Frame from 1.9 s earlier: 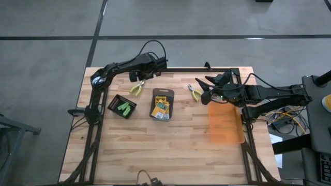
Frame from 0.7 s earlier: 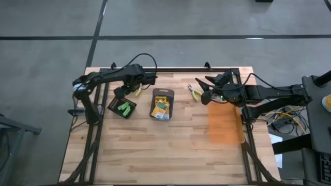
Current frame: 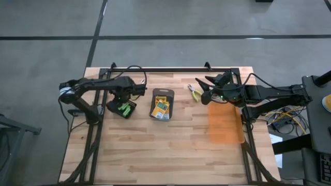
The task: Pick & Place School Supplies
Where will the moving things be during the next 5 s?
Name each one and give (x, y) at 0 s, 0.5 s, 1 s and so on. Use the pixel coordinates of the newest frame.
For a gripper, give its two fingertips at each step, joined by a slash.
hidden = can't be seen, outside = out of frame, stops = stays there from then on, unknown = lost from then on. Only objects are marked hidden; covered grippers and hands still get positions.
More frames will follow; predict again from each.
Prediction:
robot's left gripper: (118, 103)/(121, 101) (118, 106)/(120, 104) (118, 107)/(120, 105) (118, 108)/(120, 105) (116, 109)/(120, 106) (117, 107)/(121, 103) (121, 90)/(126, 86) (128, 77)/(134, 76) (128, 78)/(135, 78) (124, 78)/(130, 81) (127, 89)/(132, 92)

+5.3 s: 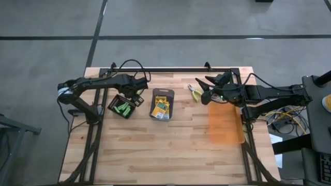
yellow-green handled pliers: (138, 88) (138, 88) (138, 88) (138, 88) (138, 88) (139, 88) (141, 89) (145, 81) (154, 65) (163, 59) (170, 63)
robot's left gripper: (129, 94)/(134, 98) (133, 85)/(138, 88) (129, 82)/(133, 85) (129, 86)/(132, 90) (130, 88)/(133, 92) (130, 91)/(133, 94) (132, 91)/(133, 92) (135, 86)/(136, 87) (147, 69)/(148, 69) (157, 60)/(157, 61) (164, 63)/(165, 64)

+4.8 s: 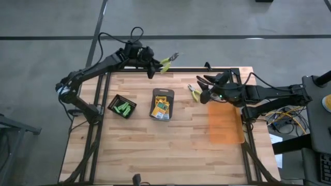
yellow-green handled pliers: (169, 63) (172, 63) (173, 63) (174, 65) (175, 68) (175, 70) (175, 73) (175, 74) stops
robot's left gripper: (161, 64)/(162, 65) (165, 64)/(166, 65) (166, 64)/(166, 65) (169, 64)/(170, 65) (172, 65)/(172, 67) (174, 68)/(173, 70) (174, 69)/(174, 71) stops
robot's right gripper: (198, 82)/(204, 77) (194, 75)/(201, 71) (185, 86)/(190, 79) (178, 87)/(182, 79) (175, 87)/(178, 78) (174, 85)/(177, 77) (169, 84)/(173, 75) (168, 85)/(171, 76) (169, 83)/(170, 80) stops

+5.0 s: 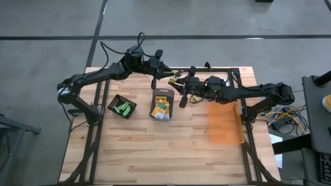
yellow-green handled pliers: (176, 75) (177, 75) (185, 72) (202, 79) (211, 95) (217, 113) (223, 120) (228, 123) (229, 123) (220, 128) (220, 128)
robot's left gripper: (174, 71)/(174, 73) (175, 66)/(174, 73) (163, 50)/(166, 55) (160, 50)/(163, 56) (153, 49)/(156, 54) (152, 52)/(155, 57) stops
robot's right gripper: (169, 83)/(170, 80) (169, 82)/(170, 80) (177, 77)/(178, 75) (196, 84)/(197, 82) (213, 111)/(215, 110) (216, 122)/(218, 121) (221, 124)/(223, 123) (222, 129)/(224, 129) (223, 129)/(226, 129) (220, 130)/(226, 129) (206, 113)/(211, 112)

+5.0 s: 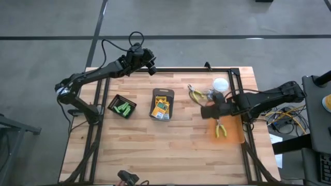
robot's right gripper: (206, 113)/(211, 112) (197, 95)/(201, 94) (193, 97)/(196, 95) (193, 99)/(196, 97) (193, 98)/(195, 97) (192, 99)/(194, 98) (189, 95)/(191, 93) (192, 93)/(194, 92) stops

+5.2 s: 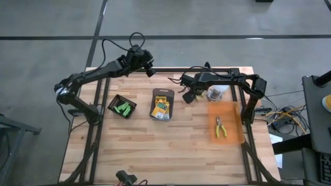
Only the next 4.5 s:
robot's right gripper: (193, 95)/(197, 92) (192, 99)/(196, 96) (193, 101)/(196, 99) (193, 100)/(194, 99) (185, 92)/(186, 91) (186, 82)/(187, 81) (200, 91)/(201, 90) (215, 113)/(217, 113) (219, 128)/(220, 128) (220, 130)/(221, 129)

